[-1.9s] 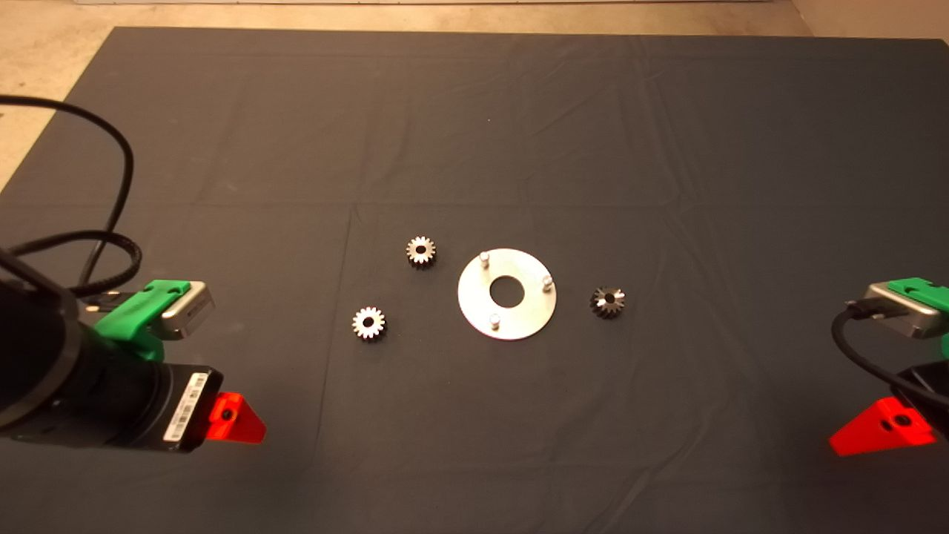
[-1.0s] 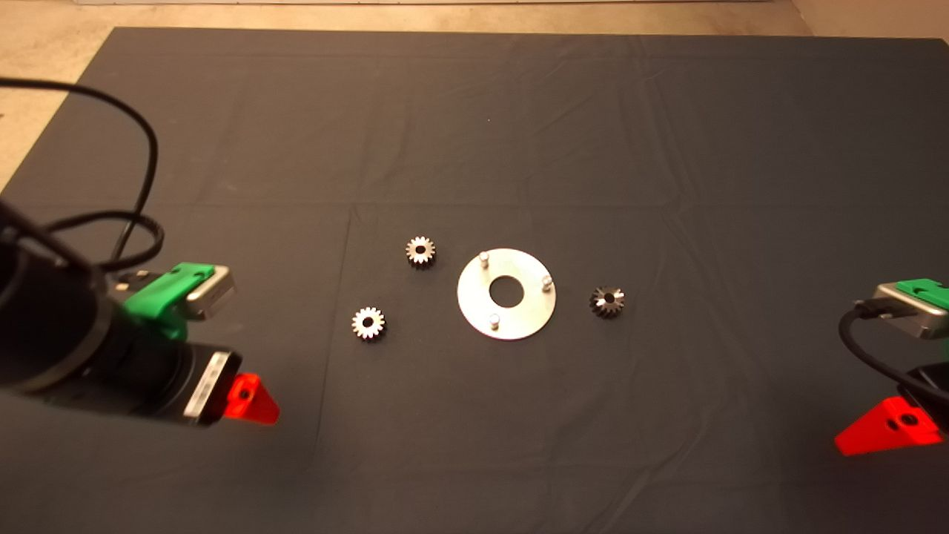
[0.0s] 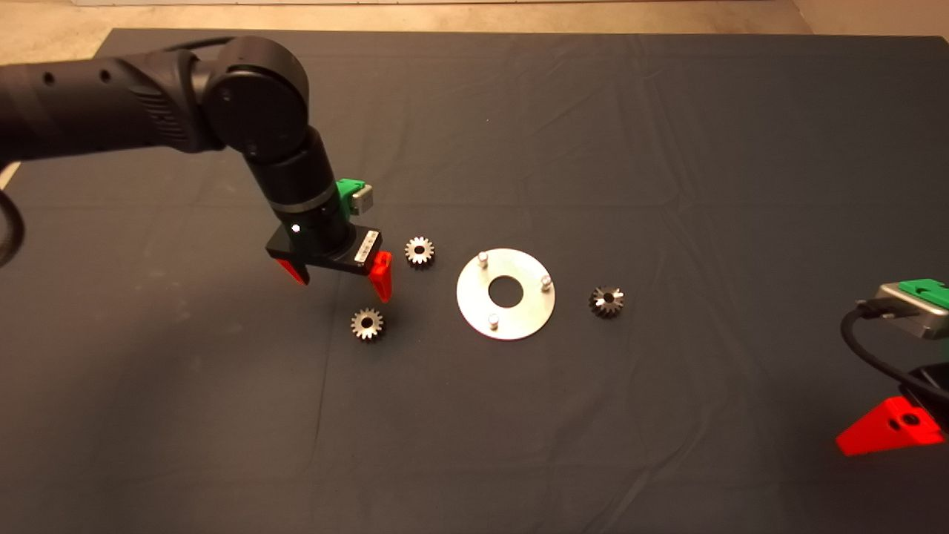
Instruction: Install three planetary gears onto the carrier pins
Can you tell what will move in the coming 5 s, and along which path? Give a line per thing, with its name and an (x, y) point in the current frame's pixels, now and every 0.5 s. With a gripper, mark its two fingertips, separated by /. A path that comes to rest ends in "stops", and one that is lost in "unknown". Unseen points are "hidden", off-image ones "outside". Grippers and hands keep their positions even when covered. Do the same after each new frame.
robot's left gripper: (311, 287)/(380, 296) (348, 296)/(411, 305) (374, 281)/(434, 291) (376, 269)/(436, 276) (382, 261)/(440, 267) (390, 255)/(446, 260) (393, 254)/(447, 259) (399, 252)/(445, 256) (407, 251)/(447, 255) stops

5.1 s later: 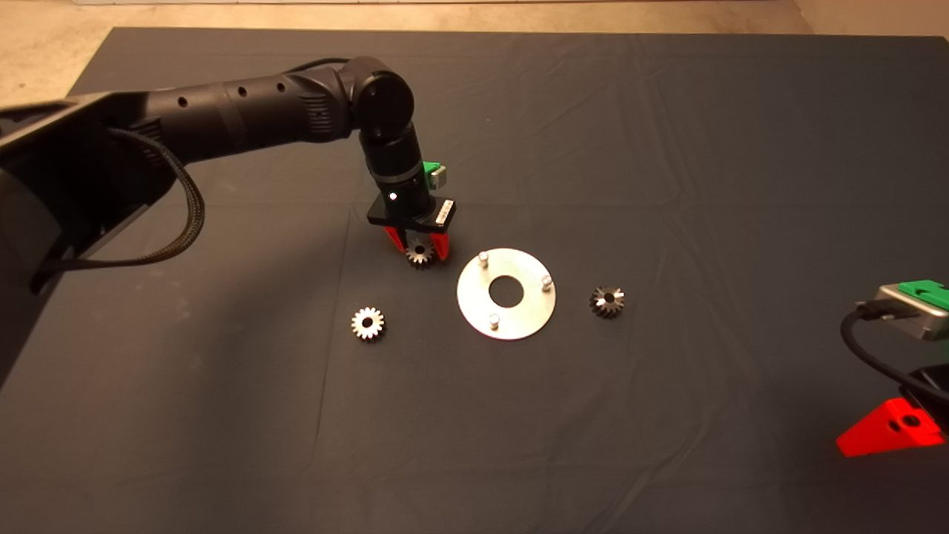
small silver gear: (421, 252) (421, 252) (421, 252) (421, 252) (421, 254) (430, 254) (437, 240) (442, 236) (449, 239) (460, 252) (472, 267)
robot's left gripper: (412, 252)/(443, 255) (413, 256)/(441, 259) (415, 257)/(438, 260) (416, 257)/(436, 260) (414, 259)/(433, 262) (427, 255)/(447, 260) (429, 241)/(449, 247) (437, 237)/(457, 242) (441, 238)/(461, 244) (453, 248)/(473, 255) (466, 264)/(485, 273)

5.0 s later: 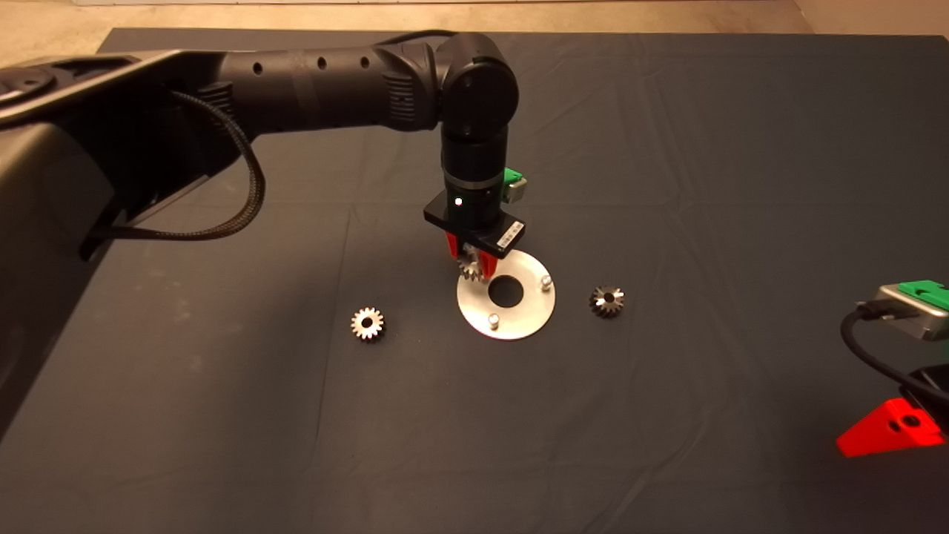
small silver gear: (472, 267) (483, 292) (489, 309) (488, 307) (485, 304) (485, 306) (485, 310) (485, 314) stops
robot's left gripper: (466, 264)/(485, 273) (478, 287)/(498, 299) (488, 310)/(508, 325) (488, 310)/(508, 324) (481, 299)/(502, 310) (481, 299)/(502, 311) (480, 306)/(501, 316) (480, 310)/(501, 321) (481, 311)/(501, 321) (486, 319)/(507, 329) (487, 315)/(508, 325)

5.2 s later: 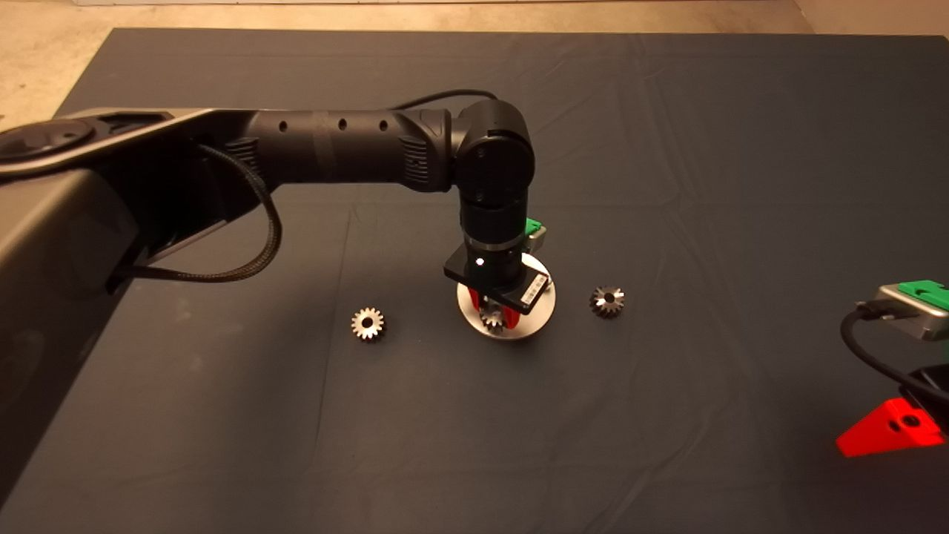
robot's left gripper: (488, 313)/(509, 323) (488, 312)/(509, 321) (483, 317)/(503, 327) (483, 317)/(503, 327) (480, 316)/(506, 329) (465, 303)/(499, 318) (377, 279)/(422, 287) (350, 294)/(406, 298) (307, 319)/(374, 324) (315, 317)/(388, 328) (329, 320)/(399, 324)

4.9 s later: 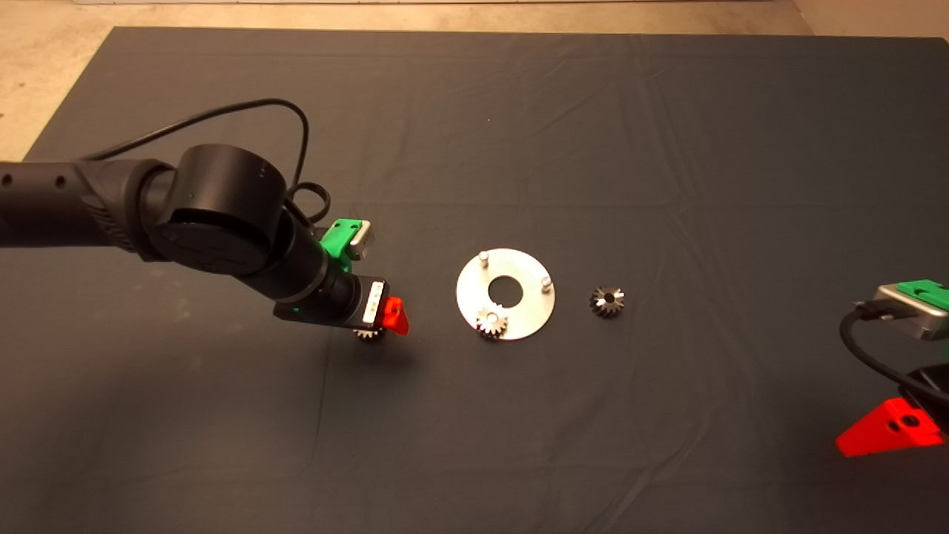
robot's left gripper: (329, 325)/(399, 331) (333, 336)/(401, 339) (334, 324)/(400, 328) (325, 324)/(392, 326) (327, 328)/(393, 328) (329, 323)/(394, 323) (332, 320)/(394, 320) (336, 313)/(391, 314) (341, 321)/(396, 323) (356, 321)/(404, 324) (355, 321)/(399, 324)

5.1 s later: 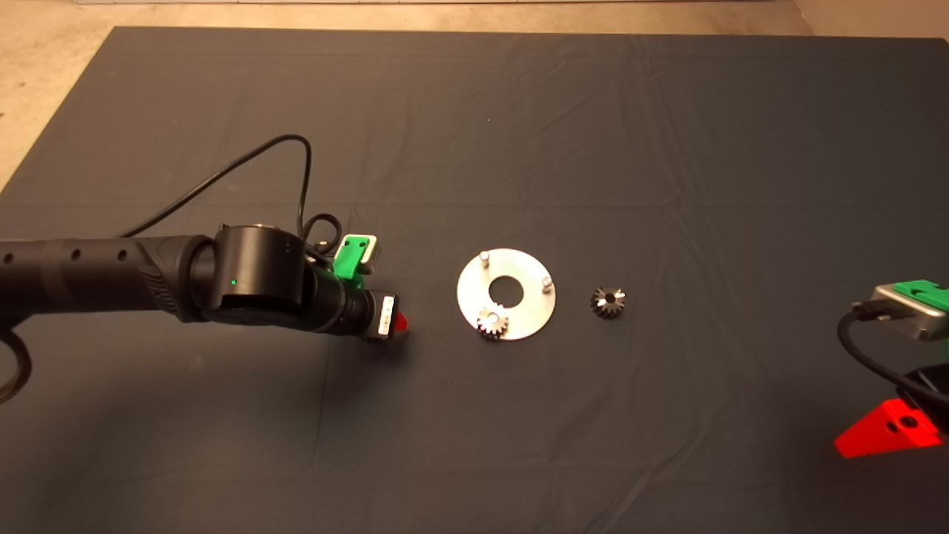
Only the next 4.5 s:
robot's left gripper: (355, 321)/(399, 324) (356, 321)/(399, 324) (351, 328)/(392, 332) (346, 329)/(385, 335) (353, 329)/(390, 334) (358, 326)/(390, 331) (361, 324)/(389, 328) (363, 324)/(387, 328) (363, 324)/(385, 328) (370, 308)/(391, 313)

